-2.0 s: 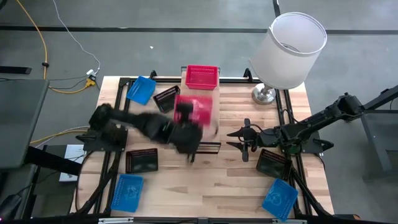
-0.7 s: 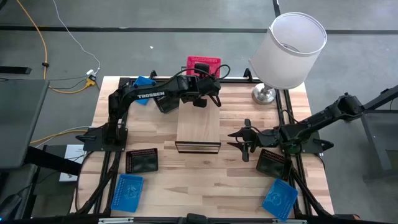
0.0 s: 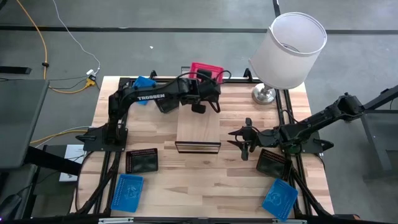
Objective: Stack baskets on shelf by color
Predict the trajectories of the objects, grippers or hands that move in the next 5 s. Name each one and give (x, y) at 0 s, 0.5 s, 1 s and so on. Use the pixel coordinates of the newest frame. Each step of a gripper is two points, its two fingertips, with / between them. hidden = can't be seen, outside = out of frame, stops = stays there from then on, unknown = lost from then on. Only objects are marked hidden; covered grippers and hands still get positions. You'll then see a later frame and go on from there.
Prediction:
pink plastic basket: (206, 75) (208, 85) (207, 86) (207, 86) (207, 86) (207, 86) (205, 85) (201, 83) stops
pink plastic basket: (205, 78) (207, 86) (207, 87) (207, 87) (207, 87) (207, 87) (205, 85) (201, 83) stops
robot's left gripper: (206, 88)/(206, 88) (209, 90)/(208, 94) (207, 89)/(206, 95) (192, 120)/(192, 120) (166, 125)/(166, 125) (163, 129)/(163, 129) stops
robot's right gripper: (227, 141)/(228, 134) (227, 138)/(228, 132) (228, 132)/(230, 126) (225, 126)/(227, 120) (217, 115)/(217, 114) (221, 105)/(221, 105) (221, 93)/(221, 93) (217, 84)/(217, 84) (219, 92)/(219, 92) (228, 152)/(228, 152) (256, 181)/(256, 181)

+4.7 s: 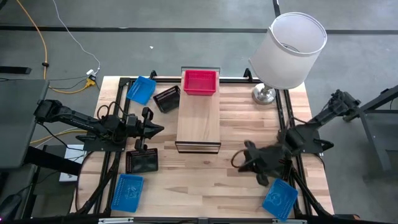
black plastic basket: (274, 164) (274, 164) (274, 164) (274, 164) (267, 164) (262, 163) (261, 162) (261, 162) (262, 163) (264, 169) (257, 167)
robot's right gripper: (238, 171)/(238, 171) (268, 178)/(268, 178) (289, 176)/(289, 176) (298, 167)/(298, 167) (288, 164)/(288, 164) (278, 153)/(278, 153) (274, 159)/(274, 159) (276, 162)/(280, 160) (272, 161)/(279, 159) (275, 162)/(277, 161) (269, 156)/(269, 156)

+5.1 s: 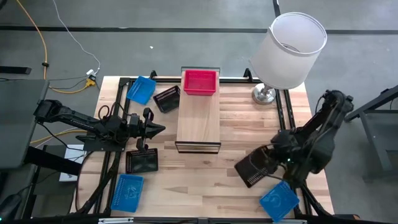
black plastic basket: (256, 166) (232, 119) (220, 115) (209, 111) (203, 110) (201, 108) (198, 105) stops
robot's right gripper: (265, 152)/(265, 152) (247, 110)/(247, 110) (224, 102)/(224, 102) (218, 104)/(219, 104) (217, 103)/(217, 103) (213, 104)/(215, 103) (214, 101)/(218, 99) (208, 124)/(209, 124) (201, 121)/(201, 121) (198, 115)/(198, 115) (196, 113)/(196, 113)

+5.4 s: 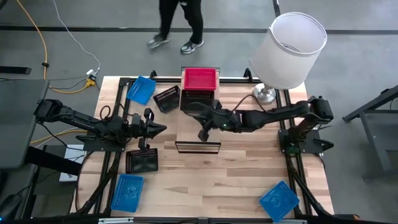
black plastic basket: (169, 99) (169, 99) (169, 99) (169, 99) (169, 99) (169, 99) (169, 99) (169, 99) (167, 97) (165, 96) (164, 92)
robot's left gripper: (166, 128)/(166, 128) (166, 129)/(166, 129) (167, 127)/(167, 127) (168, 128)/(168, 128) (170, 128)/(170, 128) (163, 112)/(164, 117) (158, 110)/(157, 115) (159, 104)/(157, 109) (159, 105)/(157, 109) (159, 109)/(158, 109) (158, 106)/(158, 106)
robot's right gripper: (194, 117)/(194, 117) (219, 124)/(219, 124) (231, 127)/(231, 127) (228, 130)/(228, 130) stops

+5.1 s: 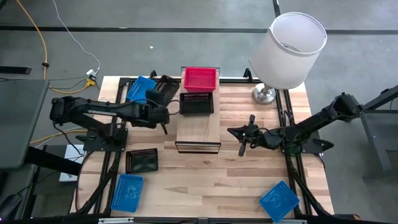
black plastic basket: (164, 91) (169, 90) (188, 99) (193, 101) (195, 106) (196, 107) (196, 108) (196, 108) (197, 106) (199, 103) (200, 100)
robot's left gripper: (157, 103)/(157, 103) (158, 103)/(158, 103) (175, 106)/(175, 106) (178, 105)/(178, 105) (180, 111)/(180, 111) (180, 110)/(179, 111) (181, 120)/(181, 121) (185, 130)/(185, 131) (184, 126)/(184, 126) (185, 115)/(185, 115) (184, 110)/(184, 110)

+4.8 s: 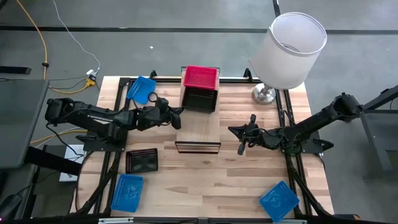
robot's left gripper: (183, 109)/(183, 109) (182, 109)/(182, 109) (167, 142)/(167, 142) (161, 164)/(161, 164) (137, 166)/(137, 166) (127, 166)/(127, 166) (127, 163)/(130, 166) (125, 161)/(130, 164) (124, 160)/(129, 163) (126, 161)/(129, 163) (131, 144)/(131, 144)

